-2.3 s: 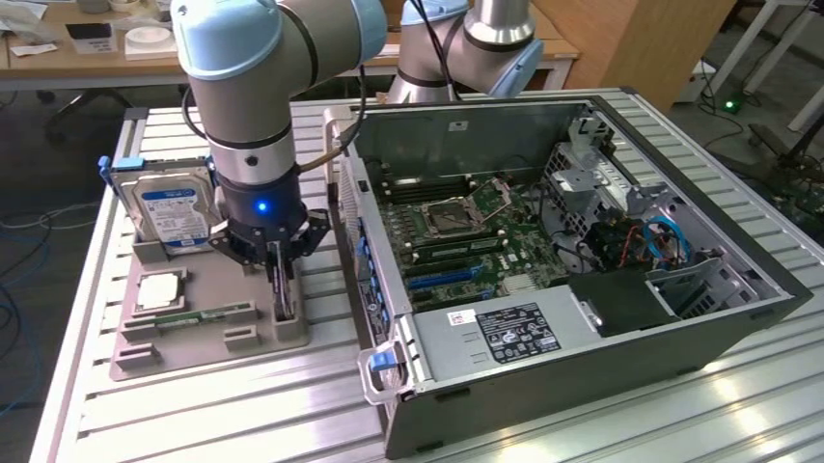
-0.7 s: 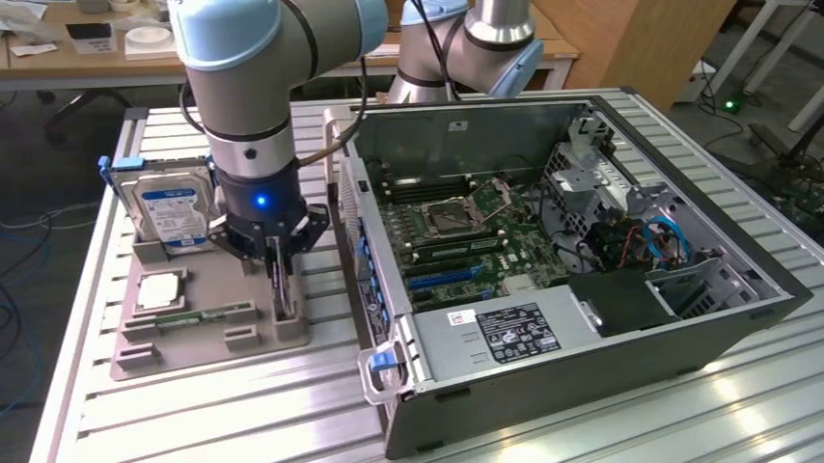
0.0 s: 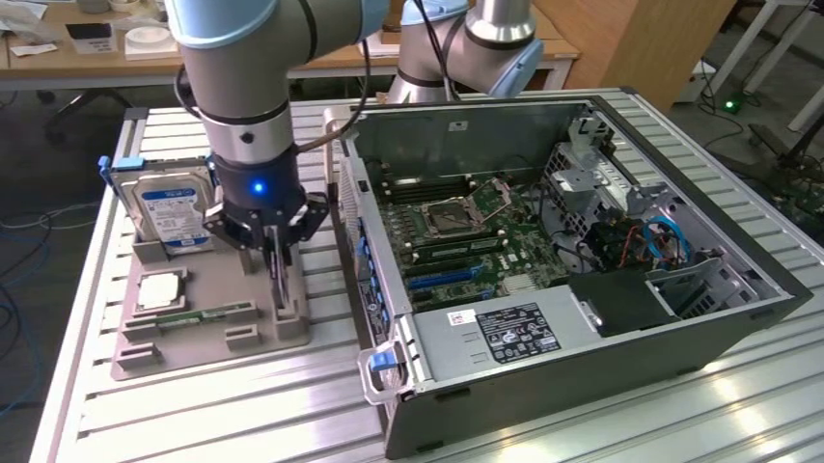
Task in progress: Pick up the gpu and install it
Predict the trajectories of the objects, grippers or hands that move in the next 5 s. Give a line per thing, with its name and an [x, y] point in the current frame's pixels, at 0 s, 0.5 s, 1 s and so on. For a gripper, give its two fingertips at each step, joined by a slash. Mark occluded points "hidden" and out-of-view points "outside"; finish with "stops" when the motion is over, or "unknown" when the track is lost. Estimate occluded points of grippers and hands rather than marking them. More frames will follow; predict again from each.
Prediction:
graphics card: [277, 253] [275, 245] [273, 237] [272, 229] [271, 222] [269, 213] [268, 204] [267, 197] [266, 193] [266, 193] [264, 183]
gripper: [286, 262]/[271, 264] [285, 255]/[270, 257] [283, 247]/[268, 249] [282, 239]/[267, 241] [281, 231]/[265, 233] [280, 223]/[264, 224] [278, 214]/[262, 216] [277, 207]/[261, 209] [277, 205]/[260, 207] [277, 209]/[260, 211] [276, 202]/[258, 203]

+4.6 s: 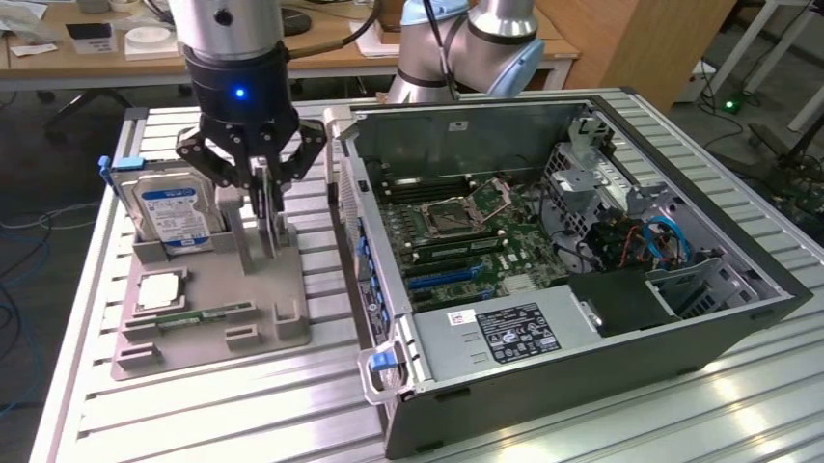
graphics card: [266, 193] [264, 180] [261, 167] [259, 154] [256, 141] [257, 136] [261, 136] [271, 135] [279, 136] [288, 136] [303, 136]
gripper: [277, 208]/[260, 210] [276, 199]/[258, 201] [274, 188]/[256, 189] [271, 172]/[252, 174] [269, 158]/[250, 160] [268, 154]/[249, 155] [273, 153]/[253, 155] [284, 152]/[264, 154] [289, 155]/[270, 157] [297, 155]/[278, 156] [312, 154]/[294, 155]

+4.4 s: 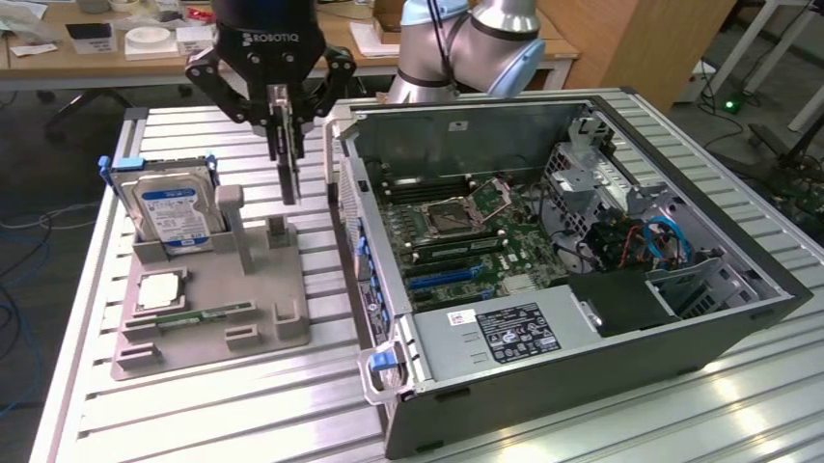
graphics card: [285, 136] [300, 136] [316, 136] [331, 135] [346, 135] [357, 135] [368, 135] [379, 135] [390, 135] [401, 134] [411, 134]
gripper: [295, 155]/[276, 157] [308, 154]/[289, 155] [323, 153]/[305, 154] [338, 152]/[320, 153] [353, 151]/[335, 152] [364, 151]/[347, 152] [374, 150]/[356, 152] [382, 151]/[365, 152] [390, 151]/[374, 152] [400, 150]/[384, 152] [412, 150]/[395, 151]

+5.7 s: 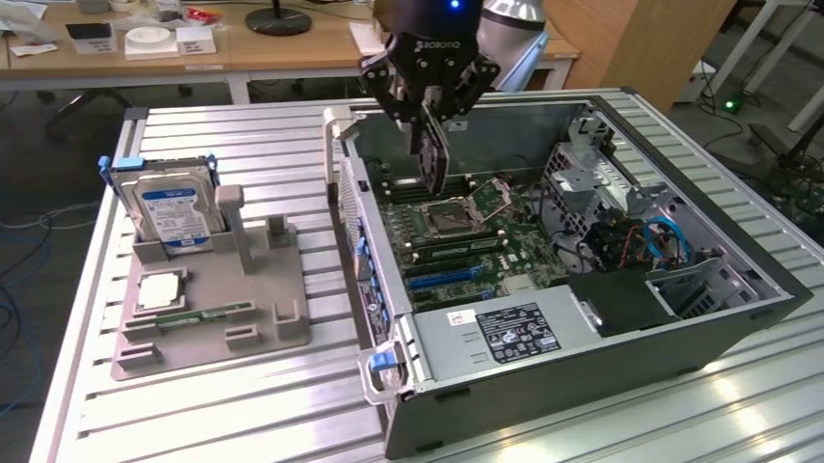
graphics card: [427, 134] [440, 133] [450, 133] [458, 133] [471, 133] [488, 131] [507, 130] [520, 129] [528, 130] stops
gripper: [427, 149]/[411, 151] [438, 149]/[422, 150] [448, 149]/[433, 150] [456, 149]/[440, 150] [462, 149]/[447, 150] [476, 148]/[461, 149] [496, 146]/[482, 147] [514, 145]/[500, 146] [524, 144]/[510, 145] stops

